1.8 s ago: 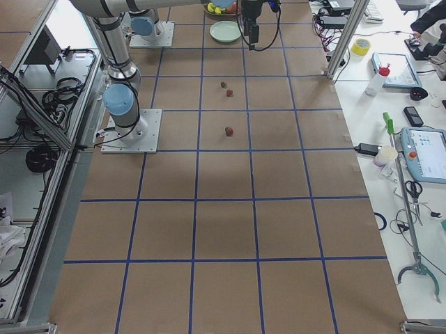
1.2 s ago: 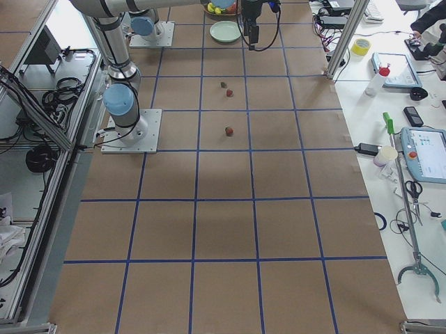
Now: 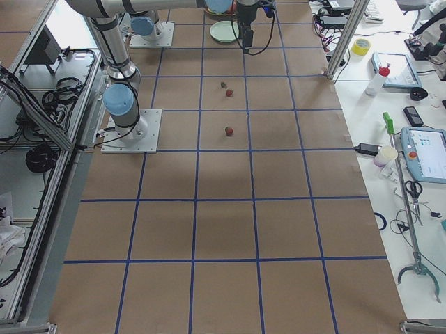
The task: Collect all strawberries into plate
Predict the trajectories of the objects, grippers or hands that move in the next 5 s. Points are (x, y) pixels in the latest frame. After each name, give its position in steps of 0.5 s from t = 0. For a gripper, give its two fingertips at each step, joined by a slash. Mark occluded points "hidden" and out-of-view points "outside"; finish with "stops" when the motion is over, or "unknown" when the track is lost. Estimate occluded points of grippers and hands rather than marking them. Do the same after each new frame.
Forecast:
dark red strawberry: (224, 85) (224, 85) (224, 85) (224, 85) (224, 85) (224, 85) (223, 85) (223, 84) (226, 81) (228, 77) (228, 69)
robot's right gripper: (241, 40)/(245, 53) (238, 39)/(238, 52) (234, 56)/(231, 68) (224, 68)/(220, 78) (225, 71)/(220, 81) (227, 74)/(221, 84) (225, 79)/(221, 87) (224, 82)/(221, 87) (225, 83)/(223, 87) (229, 80)/(227, 84) (230, 63)/(228, 67)

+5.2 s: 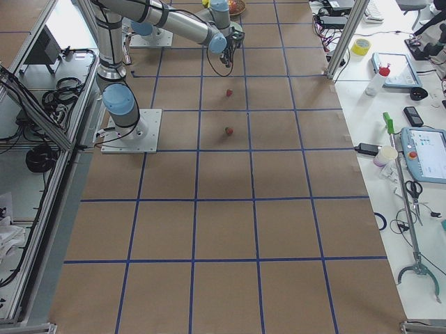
dark red strawberry: (227, 65) (224, 63) (220, 61) (217, 59) hidden hidden hidden hidden hidden hidden hidden
red strawberry: (229, 93) (229, 93) (229, 93) (229, 93) (229, 93) (229, 93) (229, 93) (231, 90) (233, 88) (232, 81) (230, 73)
robot's right gripper: (225, 57)/(223, 61) (219, 54)/(218, 58) (220, 55)/(218, 61) (230, 58)/(228, 67) (232, 79)/(231, 89) (229, 87)/(228, 96) (230, 89)/(229, 98) (229, 89)/(229, 96) (230, 90)/(230, 94) (234, 71)/(233, 74) (225, 62)/(224, 66)

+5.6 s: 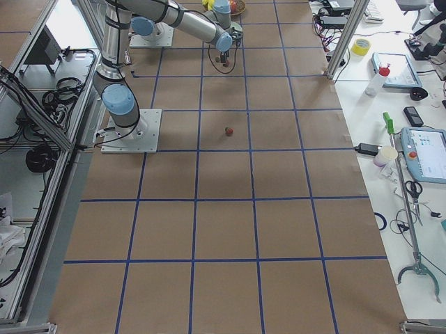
red strawberry: (229, 131) (229, 131) (229, 131) (229, 131) (229, 131) (230, 130) (231, 123) (233, 95) (234, 69) (229, 66) (225, 63)
robot's right gripper: (228, 57)/(226, 65) (239, 66)/(238, 78) (247, 100)/(247, 112) (238, 119)/(235, 131) (230, 124)/(228, 135) (230, 125)/(230, 135) (232, 128)/(232, 132) (248, 97)/(248, 102) (233, 66)/(233, 70) (226, 59)/(226, 63) (225, 61)/(225, 64)

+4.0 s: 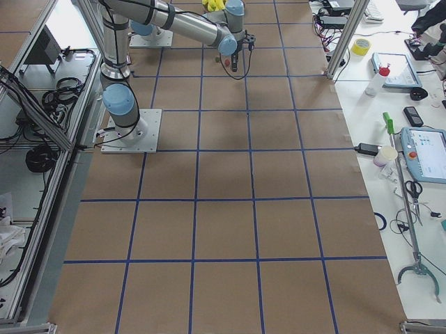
red strawberry: (234, 69) (230, 66) (225, 63) (226, 67) (227, 70) stops
robot's left gripper: outside outside/(227, 0) outside/(227, 0) outside/(227, 1) outside/(227, 3) outside/(227, 4) (226, 7)/(228, 16) (223, 29)/(225, 38) (219, 43)/(221, 51) (217, 50)/(219, 58) (217, 55)/(218, 61)
robot's right gripper: (234, 67)/(234, 71) (226, 59)/(226, 63) (225, 61)/(225, 64) (226, 60)/(225, 67) (230, 57)/(228, 66) (243, 57)/(242, 68) (262, 47)/(262, 60) (263, 39)/(265, 53) (255, 45)/(259, 59) stops

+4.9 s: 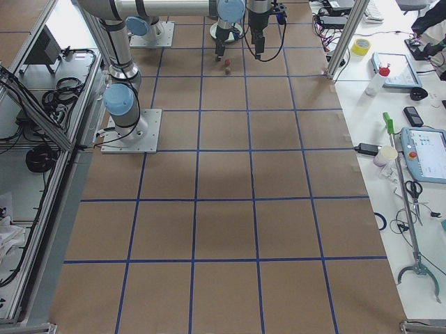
dark red strawberry: (217, 59) (223, 51) (229, 43) (228, 37) (228, 31) stops
robot's left gripper: (217, 54)/(218, 61) (219, 57)/(220, 60) (227, 44)/(228, 47) (230, 25)/(230, 29) (226, 23)/(226, 27) (227, 18)/(228, 28) (234, 25)/(236, 34) (235, 37)/(241, 45) (233, 48)/(242, 54) (227, 57)/(235, 64) (227, 63)/(230, 66)

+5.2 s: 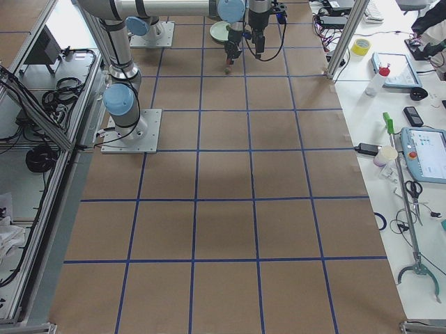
red strawberry: (229, 62) (230, 48) (231, 33) (228, 28) (222, 30) (216, 33) stops
robot's left gripper: (228, 62)/(231, 64) (240, 45)/(242, 47) (236, 27)/(238, 30) (229, 26)/(230, 29) (233, 20)/(237, 28) (241, 26)/(247, 33) (236, 44)/(243, 50) (227, 56)/(236, 63) (225, 62)/(234, 70) (222, 67)/(229, 73) (224, 69)/(228, 72)

